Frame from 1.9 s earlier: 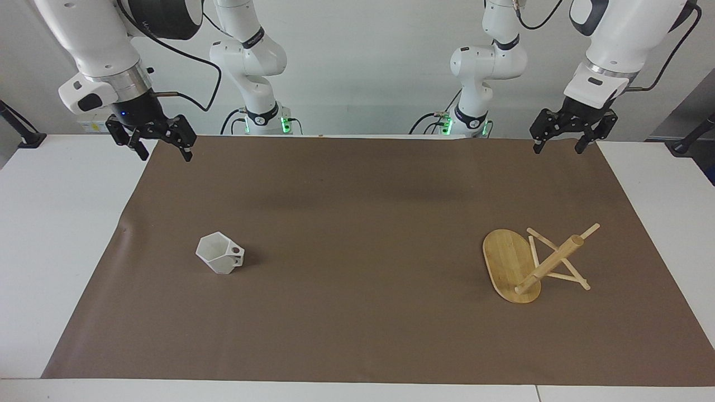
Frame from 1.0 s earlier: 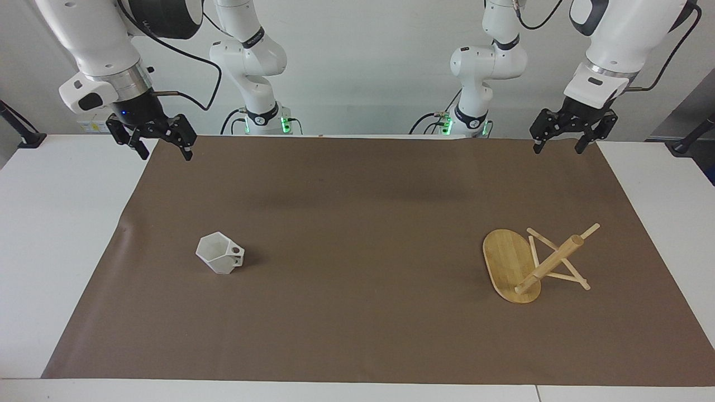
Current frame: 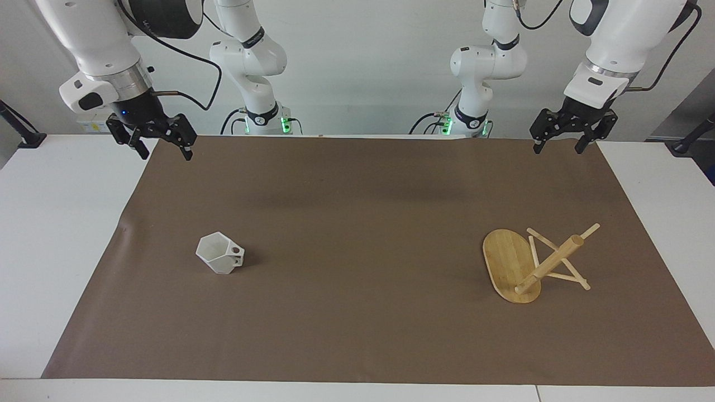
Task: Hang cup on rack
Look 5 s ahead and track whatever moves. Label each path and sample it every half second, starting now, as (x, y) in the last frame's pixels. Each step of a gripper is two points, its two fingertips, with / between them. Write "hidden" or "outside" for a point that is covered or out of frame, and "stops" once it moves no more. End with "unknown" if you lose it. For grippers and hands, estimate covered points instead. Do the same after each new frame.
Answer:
robot's right gripper: (147, 157)/(188, 157) (147, 156)/(188, 157) (146, 159)/(187, 160) (146, 162)/(187, 163) (147, 167)/(187, 168) (155, 186)/(193, 187) (153, 214)/(188, 217) (156, 229)/(190, 232) (163, 238)/(196, 242) (174, 241)/(206, 245) (178, 247)/(210, 250)

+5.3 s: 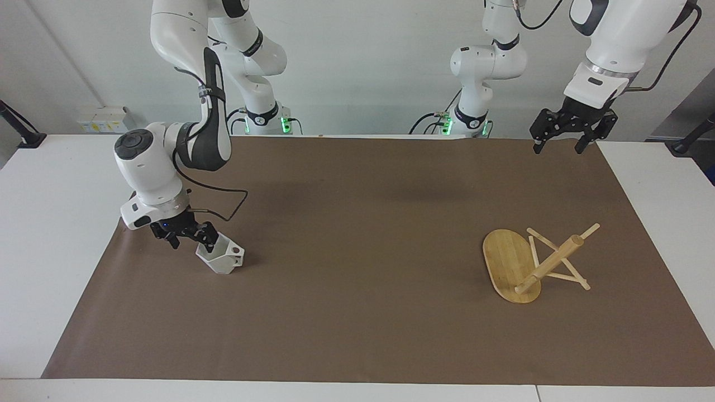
white hexagonal cup: (220, 252) (220, 252) (215, 254) (213, 253) (212, 252) (211, 250) (206, 243) (200, 229) (213, 219) (231, 210) (265, 201)
robot's right gripper: (178, 247)/(210, 251) (182, 248)/(208, 251) (191, 251)/(201, 252) (195, 252)/(197, 252) (194, 251)/(196, 251) (192, 247)/(194, 247) (185, 241)/(187, 241) (178, 226)/(180, 227) (189, 213)/(191, 214) (222, 205)/(224, 205) (258, 199)/(260, 199)

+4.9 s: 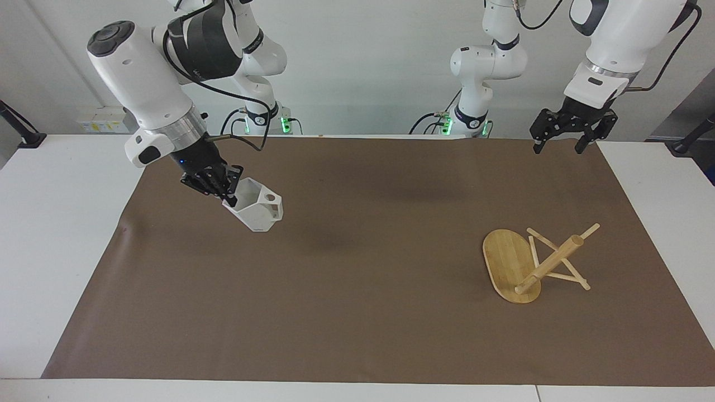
white hexagonal cup: (254, 204) (301, 190) (333, 174) (369, 152) (388, 144) (406, 142) (419, 140) (419, 140) (420, 140) (424, 140) (428, 140)
robot's left gripper: (539, 150)/(578, 150) (539, 150)/(578, 150) (539, 150)/(578, 150) (538, 150)/(577, 149) (518, 140)/(550, 135) (496, 136)/(506, 116) (513, 147)/(502, 119) (506, 163)/(491, 130) (467, 167)/(454, 134) (450, 164)/(439, 132) (444, 164)/(433, 132)
robot's right gripper: (249, 201)/(250, 201) (294, 188)/(295, 188) (325, 172)/(326, 172) (351, 157)/(352, 156) (384, 149)/(385, 149) (396, 147)/(397, 146) (396, 147)/(397, 146) (396, 147)/(397, 146) (396, 147)/(397, 146) (403, 148)/(404, 148) (404, 148)/(406, 147)

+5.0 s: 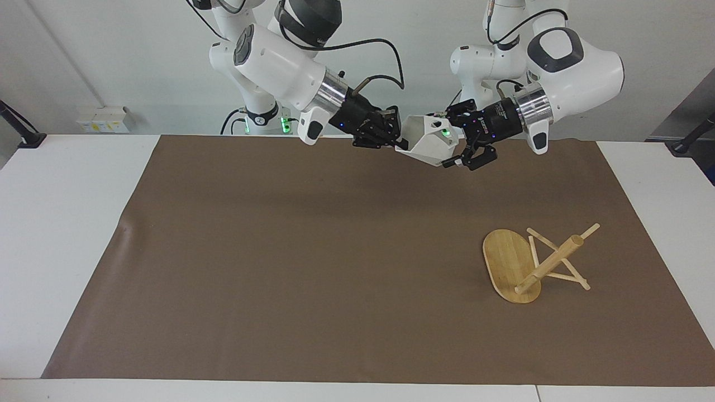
white hexagonal cup: (428, 140) (427, 137) (426, 137) (428, 142) (433, 149) (451, 165) (474, 194) (495, 212) (501, 227) (508, 234) (513, 239)
robot's left gripper: (444, 164)/(433, 132) (441, 163)/(432, 139) (440, 162)/(432, 138) (441, 163)/(432, 139) (448, 170)/(440, 146) (465, 178)/(455, 155) (497, 201)/(477, 182) (513, 212)/(490, 195) (512, 224)/(488, 210) (519, 227)/(494, 215) (522, 233)/(497, 221)
robot's right gripper: (404, 148)/(406, 147) (404, 146)/(405, 146) (402, 147)/(407, 145) (387, 151)/(415, 135) (386, 152)/(415, 134) (386, 152)/(415, 134) (378, 158)/(409, 141) (360, 172)/(393, 154) (327, 189)/(364, 174) (288, 205)/(326, 191) (240, 216)/(280, 204)

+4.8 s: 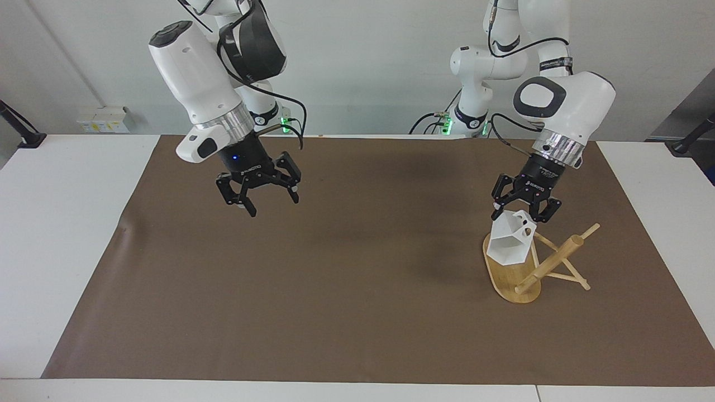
white hexagonal cup: (512, 238) (515, 240) (522, 244) (527, 248) (531, 256) stops
robot's left gripper: (521, 232)/(496, 220) (522, 233)/(498, 223) (527, 236)/(503, 227) (530, 238)/(507, 231) (536, 238)/(508, 229) (539, 235)/(506, 224) (564, 216)/(528, 203) (580, 196)/(541, 180) (591, 188)/(557, 164) (602, 175)/(593, 155) (594, 167)/(614, 156)
robot's right gripper: (258, 213)/(297, 201) (208, 218)/(248, 207) (177, 217)/(220, 209) (166, 212)/(210, 207) (164, 199)/(206, 194) (162, 187)/(204, 182) (162, 179)/(203, 177) (164, 174)/(205, 172) (164, 172)/(204, 172) stops

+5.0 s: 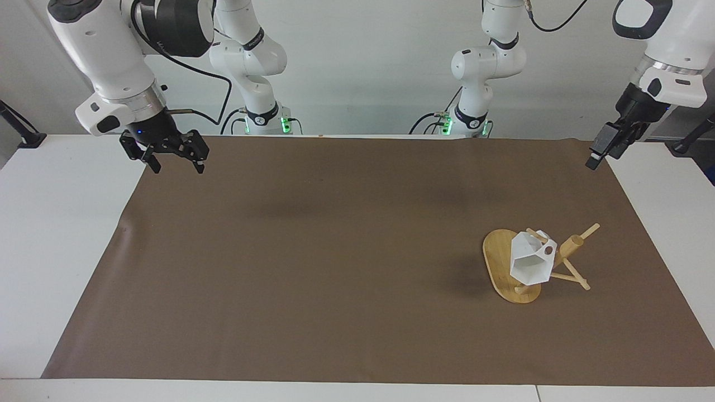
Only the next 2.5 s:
robot's left gripper: (594, 166)/(615, 155) (582, 158)/(610, 150) (561, 141)/(600, 139) (551, 141)/(590, 141) (545, 141)/(583, 142) (546, 137)/(585, 139)

